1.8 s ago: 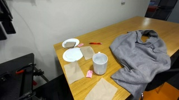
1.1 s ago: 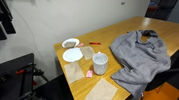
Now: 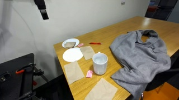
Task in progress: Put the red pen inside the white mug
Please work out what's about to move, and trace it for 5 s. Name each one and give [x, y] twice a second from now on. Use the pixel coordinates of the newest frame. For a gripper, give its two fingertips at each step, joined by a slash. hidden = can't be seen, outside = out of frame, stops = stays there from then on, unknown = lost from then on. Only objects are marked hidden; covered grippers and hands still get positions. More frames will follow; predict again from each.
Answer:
gripper: [47, 19]/[45, 17] [60, 18]/[60, 15] [73, 23]/[73, 19] [82, 29]/[83, 25] [86, 35]/[86, 31] [86, 36]/[87, 32] [88, 38]/[89, 34] [91, 41]/[92, 36] [92, 43]/[93, 38] [94, 45]/[94, 40] [95, 46]/[95, 41]

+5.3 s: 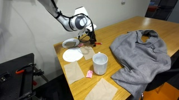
red pen: [96, 43] [96, 44] [96, 43] [97, 38] [96, 32] [94, 26] [88, 24] [84, 26] [84, 26] [86, 26] [91, 25]
gripper: [95, 46]/[96, 41] [96, 45]/[96, 43] [97, 44]/[97, 43] [98, 39]/[98, 38] [97, 32]/[97, 31] [95, 26]/[95, 25] [89, 24]/[89, 23] [85, 26]/[85, 26] [85, 26]/[85, 26] [88, 26]/[87, 26] [93, 25]/[93, 25]

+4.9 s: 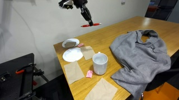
red pen: [91, 25] [93, 23] [91, 18] [94, 17] [103, 16] [107, 21] [104, 34] [104, 35] [103, 39] [104, 44] [104, 47]
gripper: [92, 25]/[92, 25] [93, 24]/[94, 23] [90, 19]/[91, 19] [92, 18]/[93, 17] [102, 19]/[103, 18] [105, 24]/[107, 23] [103, 36]/[105, 35] [102, 36]/[104, 36] [102, 41]/[104, 41] [103, 46]/[105, 46] [103, 49]/[104, 48]

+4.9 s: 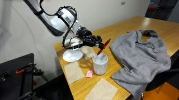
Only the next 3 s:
red pen: [104, 47] [103, 51] [101, 57] [100, 65] [100, 67] stops
gripper: [103, 49]/[104, 48] [102, 52]/[103, 52] [99, 57]/[103, 55] [95, 58]/[104, 54] [96, 52]/[106, 47] [96, 37]/[108, 33] [91, 21]/[107, 16]

